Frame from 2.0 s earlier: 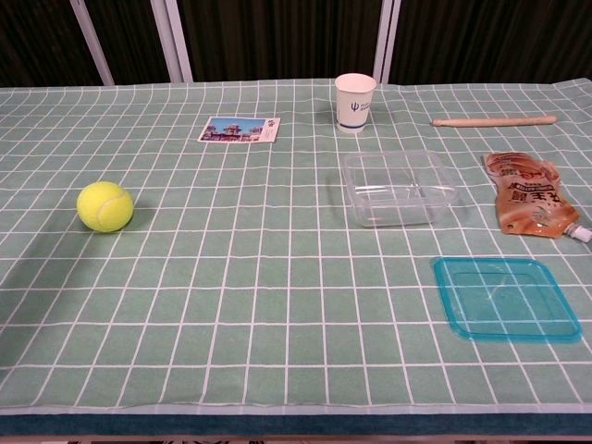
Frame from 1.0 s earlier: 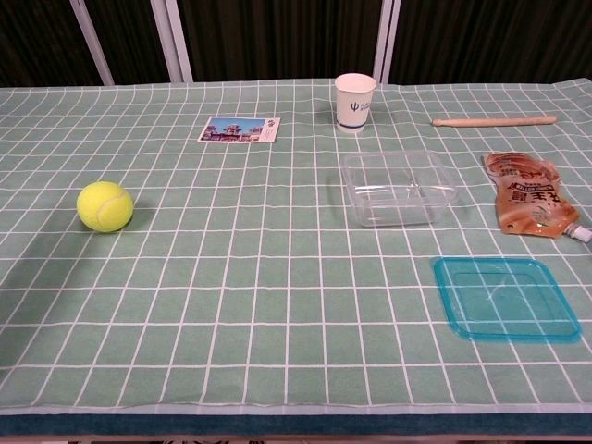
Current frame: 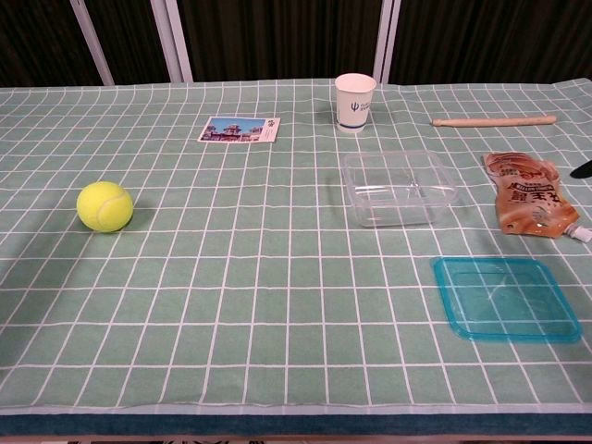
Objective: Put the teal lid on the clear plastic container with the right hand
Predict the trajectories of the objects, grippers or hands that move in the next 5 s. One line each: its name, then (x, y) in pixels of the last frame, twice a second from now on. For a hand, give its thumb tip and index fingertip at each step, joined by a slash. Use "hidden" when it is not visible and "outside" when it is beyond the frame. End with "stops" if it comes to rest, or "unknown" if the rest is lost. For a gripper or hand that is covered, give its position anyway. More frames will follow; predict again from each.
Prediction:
right robot hand: (590, 282)/(571, 175) (542, 303)/(478, 194) (523, 318)/(469, 213) (518, 327)/(468, 222) (519, 333)/(468, 230) (519, 337)/(467, 233) (519, 345)/(467, 239) (513, 344)/(463, 237) (509, 345)/(461, 239) stops

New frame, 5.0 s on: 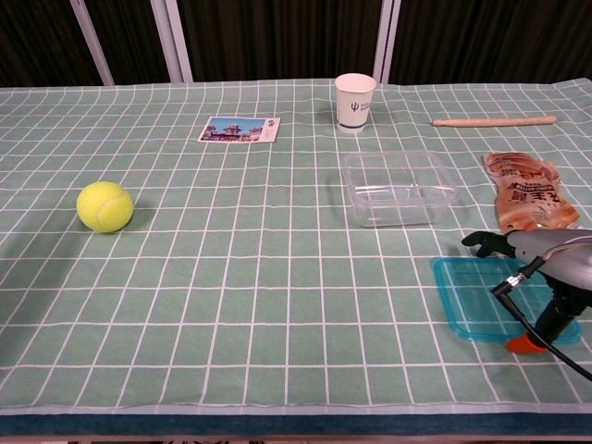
teal plastic lid: (505, 298) (503, 298) (497, 295) (494, 291) (498, 284) (506, 269) (546, 209) (538, 154) (466, 139) (418, 148) (408, 154)
right robot hand: (507, 347)/(462, 243) (505, 346)/(460, 239) (498, 344)/(454, 235) (496, 340)/(451, 231) (500, 333)/(454, 222) (508, 320)/(462, 207) (559, 261)/(503, 146) (555, 200)/(490, 98) (470, 176)/(421, 88) (421, 184)/(377, 100) (410, 190)/(366, 108)

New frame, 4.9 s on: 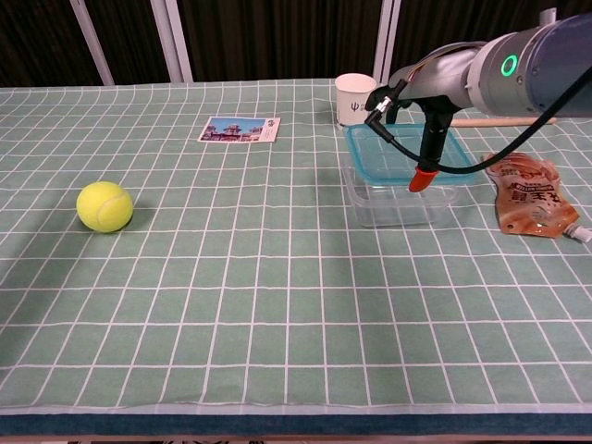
teal plastic lid: (409, 154) (404, 155) (397, 154) (390, 157) (391, 164) (394, 168) (396, 171) (398, 173) (399, 174) (401, 175) (405, 176)
right robot hand: (412, 190)/(366, 107) (404, 189)/(364, 109) (395, 188)/(358, 110) (389, 191)/(351, 113) (392, 198)/(352, 121) (395, 202)/(355, 125) (396, 205)/(356, 128) (398, 208)/(358, 132) (397, 207)/(358, 131) (400, 207)/(361, 132) (404, 208)/(366, 133)

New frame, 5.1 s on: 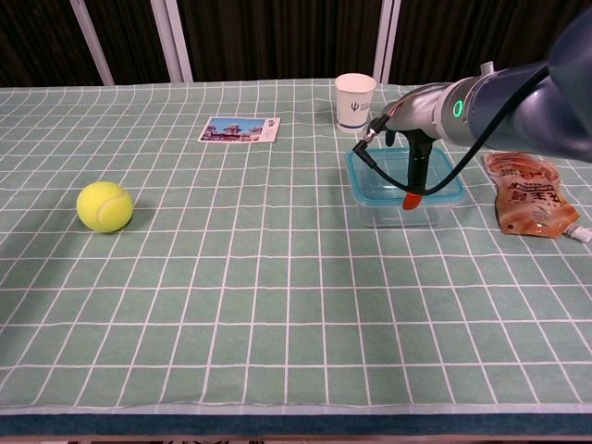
right robot hand: (405, 208)/(367, 133) (408, 208)/(370, 132) (431, 163)/(393, 78) (421, 123)/(411, 102) (435, 126)/(431, 127) (450, 145)/(450, 149) (469, 161)/(468, 164) (451, 175)/(450, 179) (446, 185)/(445, 189) (450, 195)/(449, 198) (443, 194)/(442, 197)

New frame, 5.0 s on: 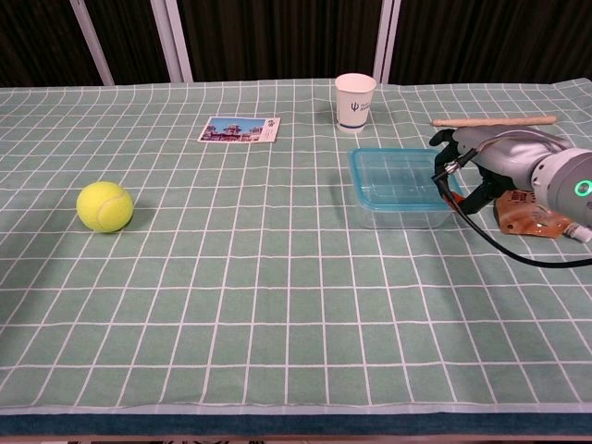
right robot hand: (443, 194)/(442, 197) (436, 161)/(434, 163) (434, 124)/(433, 128) (424, 142)/(421, 146) (421, 150)/(418, 153) (420, 153)/(418, 157) (406, 146)/(405, 149) (383, 135)/(381, 138) (367, 143)/(364, 147) (361, 148)/(359, 153) (356, 149)/(355, 154)

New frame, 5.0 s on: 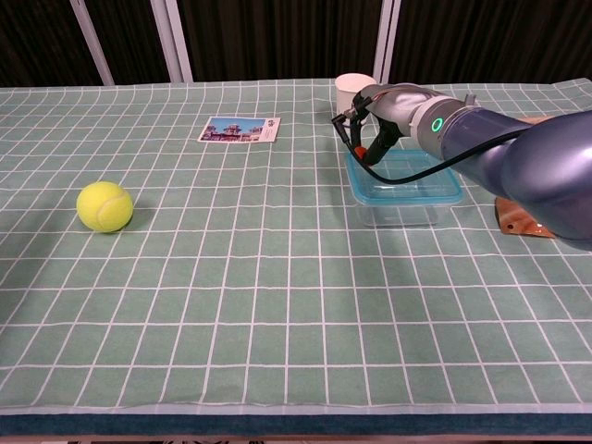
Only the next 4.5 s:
right robot hand: (356, 149)/(355, 154) (357, 154)/(356, 158) (358, 154)/(357, 158) (359, 156)/(357, 159) (363, 157)/(360, 159) (362, 158)/(359, 161) (361, 160)/(359, 163) (362, 163)/(361, 166) (373, 143)/(362, 100) (500, 113)/(487, 25)

